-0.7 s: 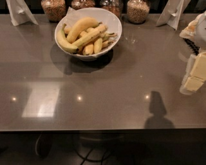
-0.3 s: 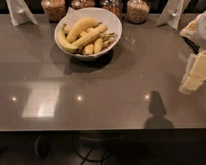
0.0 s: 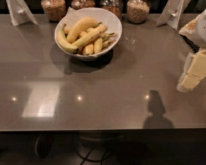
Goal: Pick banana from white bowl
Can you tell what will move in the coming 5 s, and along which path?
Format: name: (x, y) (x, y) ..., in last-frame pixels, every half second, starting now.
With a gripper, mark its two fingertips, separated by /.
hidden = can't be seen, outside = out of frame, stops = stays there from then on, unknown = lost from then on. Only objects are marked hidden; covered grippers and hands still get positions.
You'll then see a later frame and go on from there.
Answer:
robot gripper: (181, 90)/(179, 33) (166, 81)/(165, 25) (150, 73)/(148, 17) (133, 65)/(128, 10) (117, 57)/(109, 3) (115, 51)/(105, 3) (113, 46)/(100, 4) (110, 41)/(98, 8) (108, 41)/(97, 13) (106, 42)/(95, 14) (102, 41)/(94, 16)

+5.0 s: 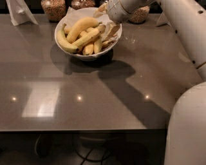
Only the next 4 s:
spotted yellow banana: (89, 36) (89, 36) (88, 35) (88, 35) (88, 33) (90, 30) (98, 23) (104, 18) (107, 17)
robot gripper: (102, 41)/(94, 16) (101, 36)/(94, 22) (100, 34)/(94, 24) (99, 34)/(94, 23) (100, 32)/(95, 21) (103, 27)/(99, 16) (109, 22)/(105, 10) (113, 19)/(110, 5) (115, 19)/(114, 5)

